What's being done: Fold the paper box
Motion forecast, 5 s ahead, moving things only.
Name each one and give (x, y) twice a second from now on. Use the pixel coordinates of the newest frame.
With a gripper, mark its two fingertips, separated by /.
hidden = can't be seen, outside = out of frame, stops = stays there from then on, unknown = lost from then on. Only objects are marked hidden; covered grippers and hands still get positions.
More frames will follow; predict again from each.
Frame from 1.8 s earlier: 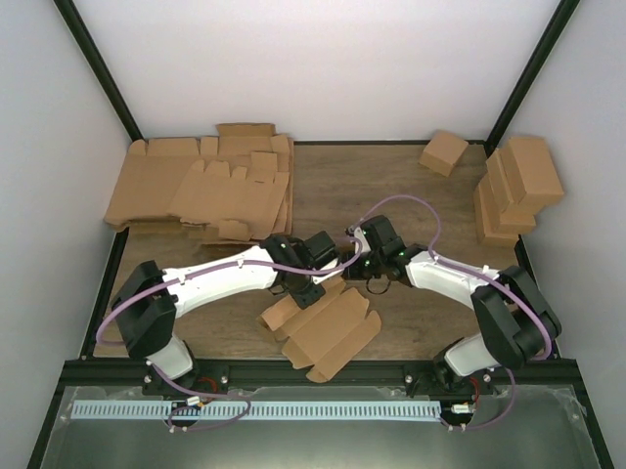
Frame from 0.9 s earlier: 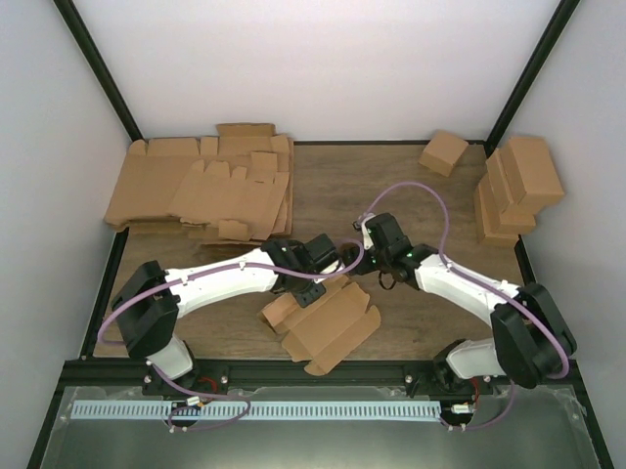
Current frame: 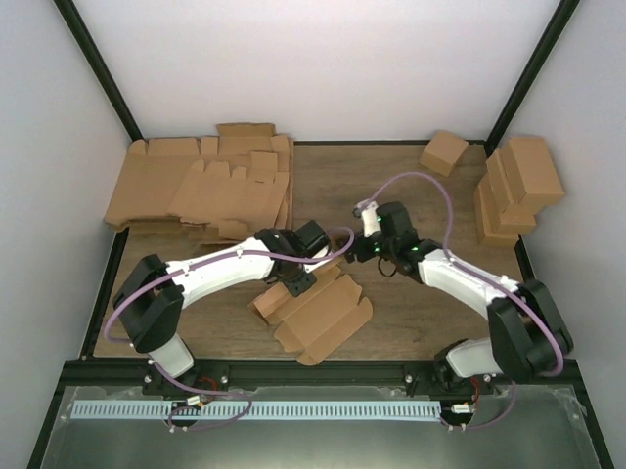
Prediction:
brown cardboard box blank: (312, 309) (315, 311) (315, 310) (314, 309) (314, 309) (312, 309) (310, 309) (311, 311) (312, 309) (311, 301) (313, 296)
robot's left gripper: (295, 273)/(304, 285) (300, 275)/(308, 287) (298, 273)/(306, 284) (298, 274)/(305, 285) (299, 272)/(307, 282) (297, 273)/(306, 281) (302, 269)/(312, 276) (303, 274)/(317, 288) (304, 276)/(314, 287) (297, 261)/(307, 271) (296, 256)/(306, 265)
robot's right gripper: (337, 242)/(363, 230) (333, 237)/(354, 228) (334, 247)/(346, 241) (341, 255)/(349, 252) (347, 251)/(348, 251) (340, 248)/(340, 248) (344, 255)/(345, 255) (344, 256)/(345, 256) (345, 255)/(345, 255) (346, 255)/(346, 255) (337, 253)/(338, 253)

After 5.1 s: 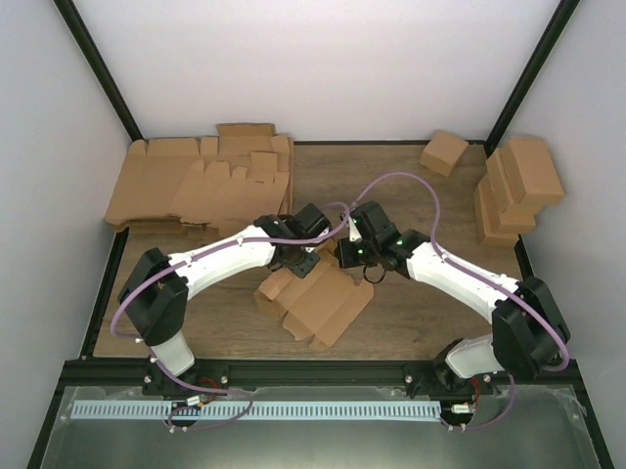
brown cardboard box blank: (314, 295) (318, 299) (319, 300) (322, 305) (322, 312) (321, 312) (320, 312) (320, 311) stops
robot's left gripper: (297, 256)/(307, 265) (301, 259)/(312, 268) (304, 260)/(314, 270) (308, 264)/(317, 275) (306, 267)/(315, 278) (306, 268)/(315, 279) (303, 268)/(312, 279) (303, 268)/(311, 279) (302, 268)/(311, 279) (302, 268)/(311, 279) (307, 270)/(316, 281)
robot's right gripper: (335, 253)/(336, 252) (328, 258)/(330, 258) (329, 262)/(330, 262) (328, 269)/(336, 269) (334, 266)/(348, 265) (353, 256)/(369, 255) (350, 267)/(367, 265) (352, 278)/(363, 277) (355, 290)/(358, 290) (358, 291)/(360, 292) (354, 289)/(354, 289)

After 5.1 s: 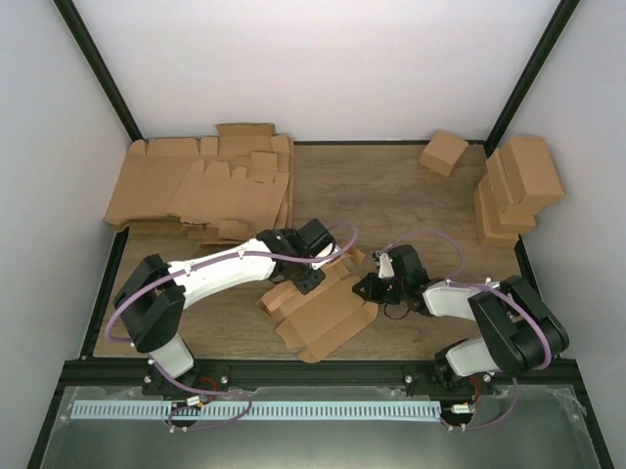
brown cardboard box blank: (319, 307) (322, 310) (324, 312) (325, 314) (325, 312) (325, 311) (323, 315) (323, 317) stops
robot's right gripper: (354, 289)/(354, 289) (355, 289)/(355, 289) (355, 288)/(357, 289) (362, 272)/(376, 274) (359, 261)/(360, 261) (356, 260)/(357, 260) (351, 276)/(352, 276) (346, 289)/(350, 289) (343, 282)/(359, 280) (365, 262)/(381, 263) (354, 267)/(370, 266)

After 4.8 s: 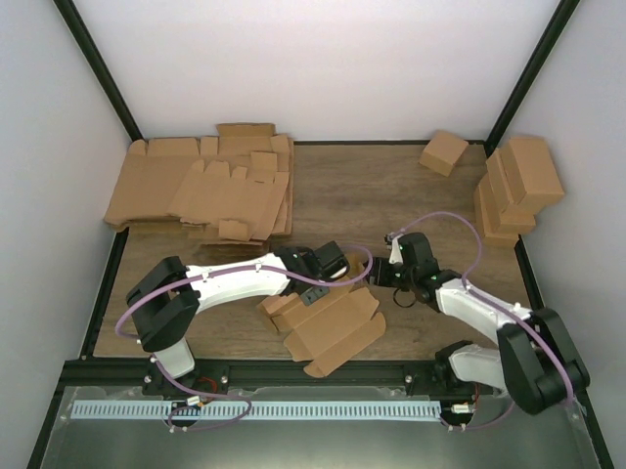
robot's left gripper: (307, 274)/(314, 286) (304, 274)/(311, 286) (302, 273)/(308, 285) (301, 272)/(308, 284) (302, 272)/(308, 284) (304, 272)/(310, 284) (305, 272)/(311, 285) (308, 275)/(313, 286) (311, 278)/(316, 290) (317, 272)/(329, 302) (320, 240)/(337, 258)
robot's right gripper: (361, 267)/(378, 269) (345, 273)/(359, 269) (340, 281)/(352, 273) (336, 288)/(346, 279) (364, 267)/(377, 262) (350, 255)/(358, 255) (349, 266)/(352, 264) (343, 286)/(348, 280) (347, 285)/(357, 276) stops

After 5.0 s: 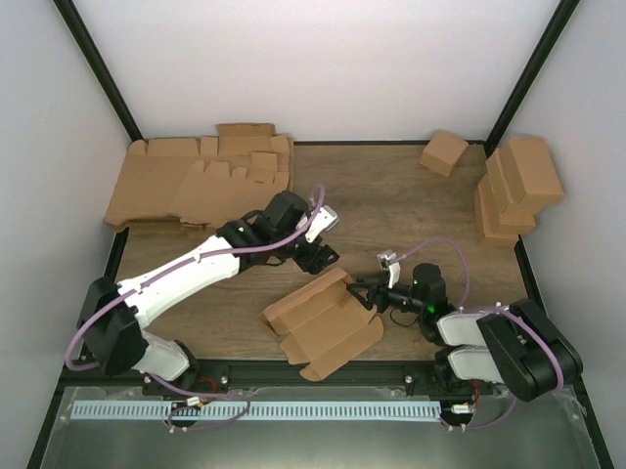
brown cardboard box blank: (323, 323) (319, 320) (312, 309) (312, 309) (312, 309) (312, 309) (309, 308) (308, 306) (308, 304) (315, 301) (325, 294)
robot's left gripper: (322, 241)/(338, 258) (337, 256)/(347, 266) (329, 257)/(337, 263) (284, 228)/(312, 241) (271, 236)/(296, 244) (276, 242)/(295, 248) (263, 226)/(282, 229) (252, 206)/(276, 209) (282, 242)/(293, 244) (293, 257)/(302, 259) (300, 251)/(307, 251)
robot's right gripper: (347, 286)/(357, 278) (349, 283)/(360, 274) (350, 281)/(362, 274) (349, 254)/(365, 248) (343, 244)/(359, 240) (344, 248)/(351, 247) (346, 249)/(346, 249) (348, 243)/(348, 243) (348, 242)/(348, 241) (342, 238)/(343, 238) (336, 222)/(337, 221)

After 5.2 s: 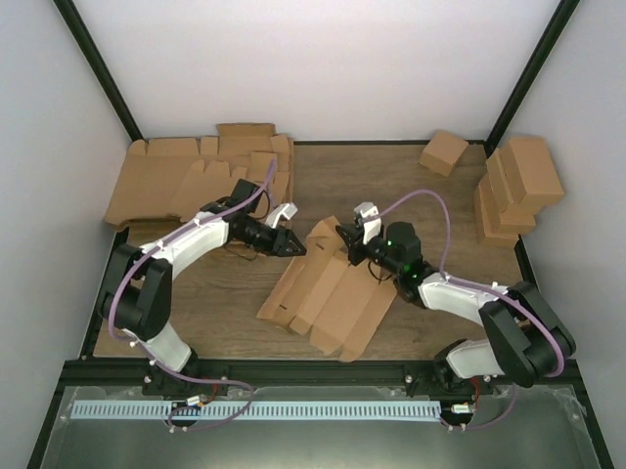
brown cardboard box blank: (328, 290) (316, 288) (303, 285) (299, 284) (300, 285) (303, 288) (306, 287) (309, 282) (316, 284) (312, 290) (312, 303)
robot's left gripper: (298, 251)/(305, 252) (285, 251)/(294, 254) (279, 257)/(290, 262) (263, 239)/(277, 247) (279, 252)/(280, 253) (272, 249)/(286, 260) (265, 253)/(280, 264) (268, 256)/(270, 257) (278, 254)/(279, 256) (286, 257)/(286, 259) (292, 272)/(293, 273)
robot's right gripper: (337, 227)/(337, 227) (338, 230)/(339, 229) (336, 232)/(336, 231) (335, 233)/(335, 233) (333, 235)/(334, 234) (331, 234)/(332, 233) (331, 234)/(331, 234) (328, 235)/(331, 233) (334, 234)/(345, 225) (359, 210)/(370, 207) (341, 249)/(346, 248)

